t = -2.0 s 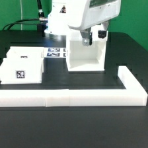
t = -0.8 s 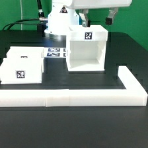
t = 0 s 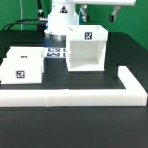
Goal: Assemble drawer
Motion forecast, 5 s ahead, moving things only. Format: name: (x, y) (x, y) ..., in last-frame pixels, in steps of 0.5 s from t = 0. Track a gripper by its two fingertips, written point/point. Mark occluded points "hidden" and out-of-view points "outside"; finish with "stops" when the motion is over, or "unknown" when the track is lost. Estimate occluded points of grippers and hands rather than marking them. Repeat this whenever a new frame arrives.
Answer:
white drawer housing: (86, 48) (86, 48) (86, 48) (86, 48) (86, 48) (86, 48) (87, 52) (90, 60) (92, 65) (92, 64) (94, 62)
gripper: (90, 22)/(111, 22) (91, 24)/(111, 24) (92, 32)/(112, 31) (91, 33)/(111, 32) (98, 33)/(105, 33) (101, 33)/(102, 33) (102, 35)/(103, 35) (108, 44)/(109, 44) (110, 47)/(111, 47) (111, 46)/(113, 46) (113, 44)/(115, 44)

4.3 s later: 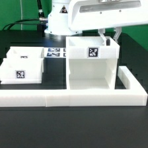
white drawer housing: (92, 65) (93, 63) (95, 61) (97, 59) (102, 60) (107, 62) (109, 64) (109, 66) (111, 67) stops
gripper: (110, 47)/(112, 47) (113, 46)/(115, 46) (115, 45)/(116, 45) (117, 46)/(118, 46) (121, 47)/(121, 47) (128, 50)/(129, 50) (129, 55)/(130, 55) (129, 56)/(130, 56) (132, 57)/(134, 58) (128, 55)/(140, 58) (127, 45)/(143, 45)

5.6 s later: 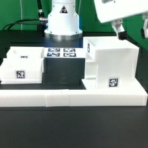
gripper: (125, 40)/(146, 38) (115, 39)/(144, 36) (98, 36)/(126, 32) (88, 35)/(112, 30) (60, 34)/(84, 30) (49, 37)/(73, 34) (35, 43)/(59, 39) (32, 51)/(56, 48) (31, 56)/(54, 53) (30, 69)/(53, 67) (29, 73)/(52, 71)

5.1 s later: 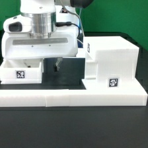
white drawer tray with knob: (22, 71) (22, 71) (24, 71) (25, 71) (35, 68) (37, 69) (43, 72) (50, 73) (54, 74) (56, 75) (57, 75)
gripper: (30, 73)/(53, 72) (39, 72)/(44, 72) (41, 72)/(42, 72) (41, 72)/(43, 72) (50, 66)/(52, 66) (50, 67)/(52, 67) (50, 68)/(51, 68) (48, 69)/(48, 68) (46, 69)/(46, 68) (47, 70)/(47, 69) (48, 72)/(48, 71)

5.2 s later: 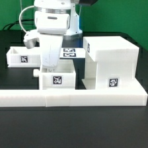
white drawer tray with knob: (57, 75) (61, 77) (64, 78) (65, 79) (70, 80) (74, 81) (75, 81) stops
gripper: (50, 72)/(50, 72) (50, 72)/(50, 72) (57, 75)/(57, 74) (58, 76)/(58, 75) (60, 77)/(60, 77) (64, 78)/(64, 78) stops

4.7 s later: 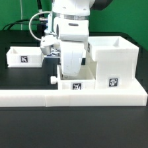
white drawer tray with knob: (76, 81) (75, 81) (75, 81) (75, 81) (76, 81) (78, 82) (80, 82) stops
gripper: (65, 78)/(65, 78) (65, 78)/(64, 78) (64, 78)/(64, 78) (64, 78)/(64, 77) (66, 78)/(66, 77) (66, 78)/(66, 77) (71, 79)/(71, 78) (71, 79)/(71, 77) (70, 76)/(70, 67) (60, 66)/(60, 56) (48, 68)/(48, 57)

